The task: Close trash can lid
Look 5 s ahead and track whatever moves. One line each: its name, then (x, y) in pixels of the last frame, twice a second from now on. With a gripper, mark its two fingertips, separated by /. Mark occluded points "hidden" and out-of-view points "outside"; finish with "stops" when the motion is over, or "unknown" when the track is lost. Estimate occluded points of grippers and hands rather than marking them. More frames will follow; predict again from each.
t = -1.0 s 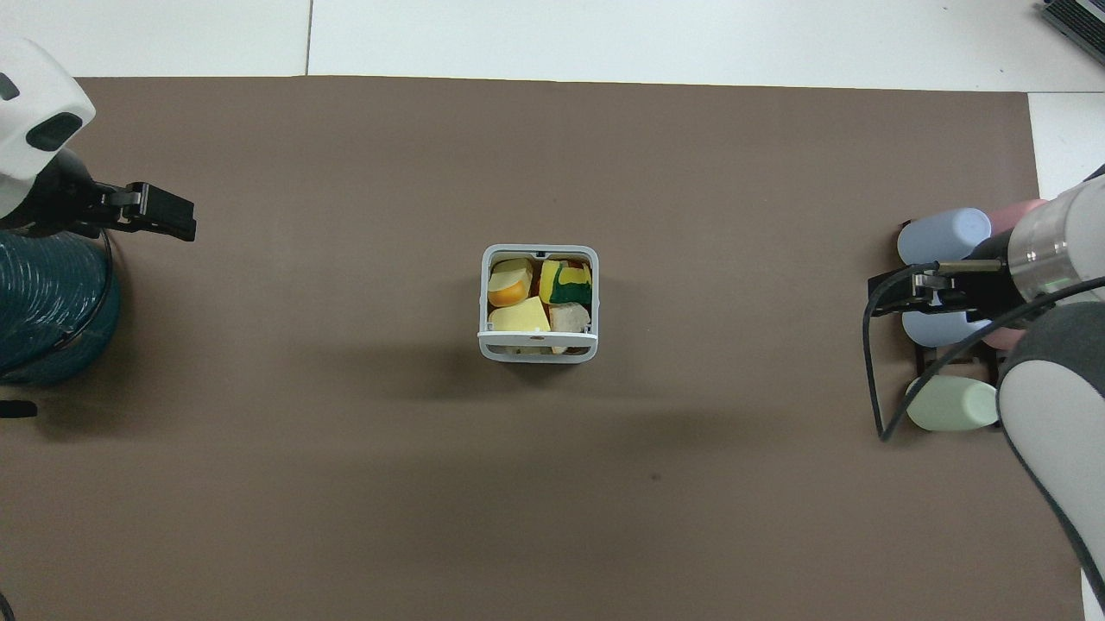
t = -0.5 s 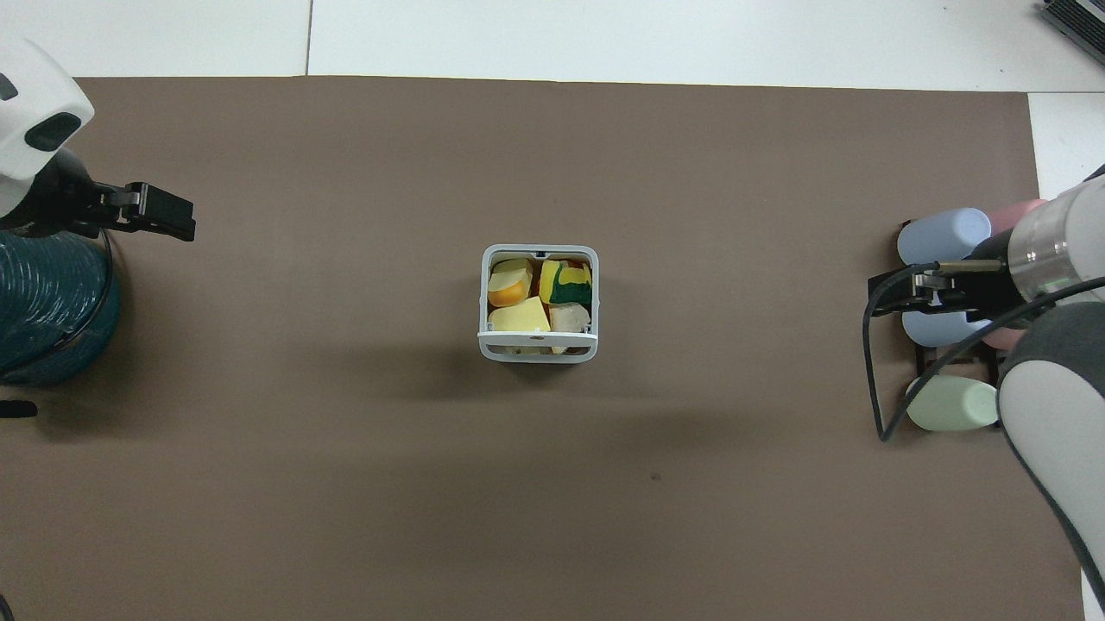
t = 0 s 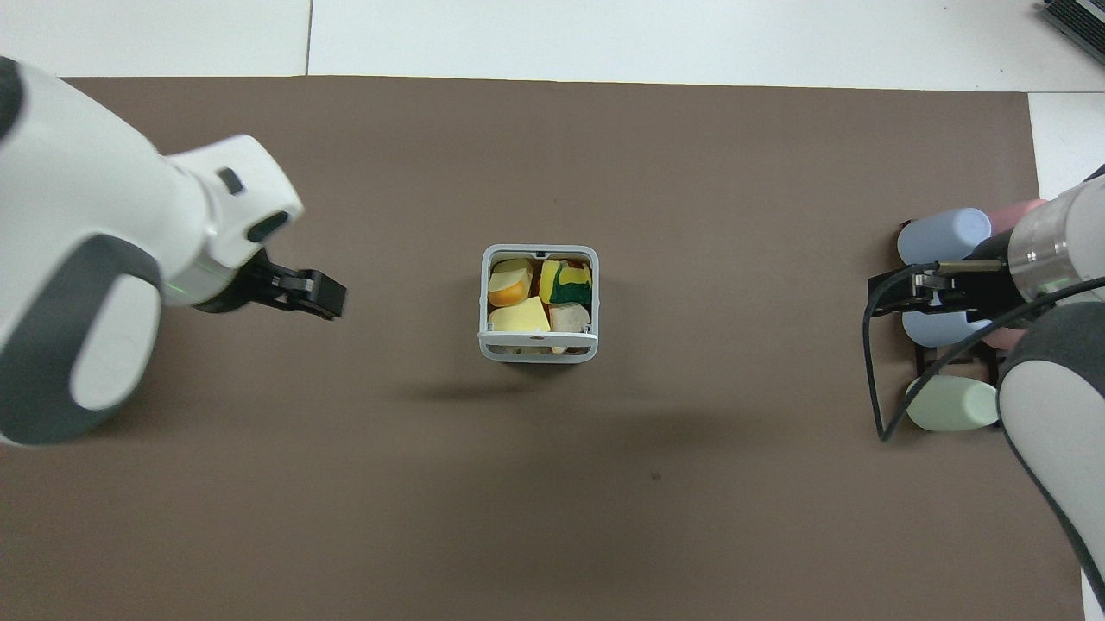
white trash can lid: (539, 342) (539, 342) (539, 332) (539, 309) stops
robot's left gripper: (455, 361)/(373, 352) (544, 378)/(480, 381) (538, 340)/(528, 341) (542, 289)/(536, 291) (552, 275)/(547, 276) (552, 274)/(548, 275) (539, 269)/(533, 270) (419, 233)/(411, 235) (245, 247)/(234, 246) (180, 273)/(143, 269) (201, 260)/(106, 248)

